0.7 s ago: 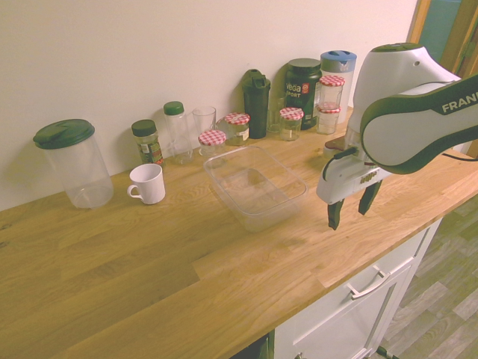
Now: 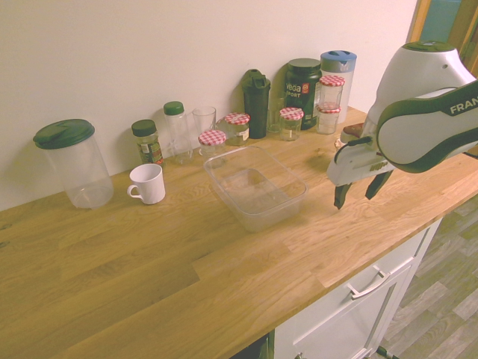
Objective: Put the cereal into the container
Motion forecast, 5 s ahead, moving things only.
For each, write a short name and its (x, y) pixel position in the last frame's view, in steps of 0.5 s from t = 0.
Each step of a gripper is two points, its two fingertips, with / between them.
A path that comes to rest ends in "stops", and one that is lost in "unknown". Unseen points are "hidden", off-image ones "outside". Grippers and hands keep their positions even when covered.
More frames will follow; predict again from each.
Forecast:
small red and white cereal cup: (348, 153) (348, 153) (348, 153) (347, 152) (346, 151) (344, 149) (340, 141) (312, 139) (270, 162) (255, 178) (258, 183)
robot gripper: (338, 209)/(368, 199) (337, 189)/(366, 182) (337, 169)/(364, 166) (335, 156)/(362, 153) (334, 155)/(359, 150) (335, 153)/(357, 150) (334, 146)/(353, 143) (306, 145)/(327, 140) (264, 169)/(285, 161) (248, 186)/(269, 176) (251, 190)/(273, 180)

